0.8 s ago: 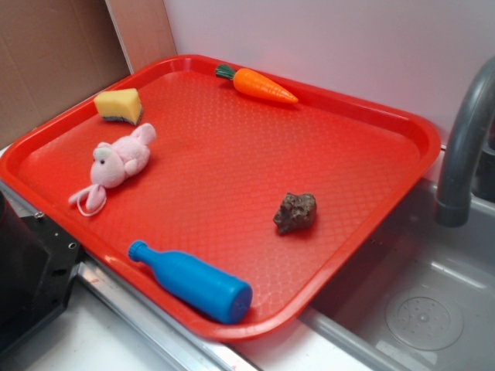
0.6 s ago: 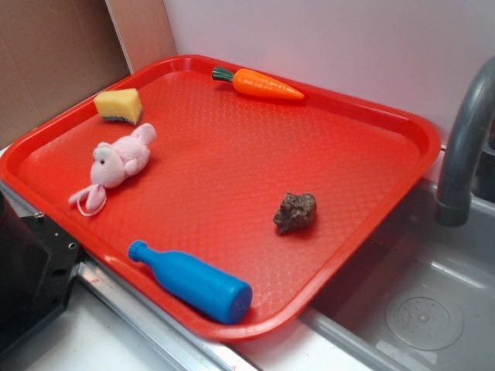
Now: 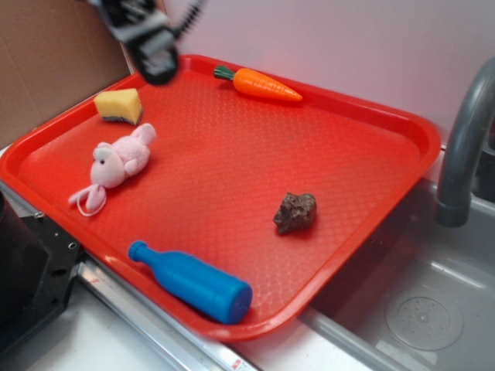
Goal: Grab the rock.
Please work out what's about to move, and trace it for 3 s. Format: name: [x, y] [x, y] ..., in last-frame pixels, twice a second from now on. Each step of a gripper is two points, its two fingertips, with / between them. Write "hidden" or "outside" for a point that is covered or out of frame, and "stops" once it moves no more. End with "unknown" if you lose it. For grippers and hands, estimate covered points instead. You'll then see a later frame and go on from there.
brown rock: [295, 213] [296, 212] [297, 211] [305, 208] [241, 149] hidden hidden
robot's right gripper: [146, 54]/[169, 86] [300, 134]/[290, 182] [317, 199]/[269, 236] [340, 221]/[303, 248] [294, 188]/[263, 217] [137, 34]/[127, 65] outside/[78, 7]

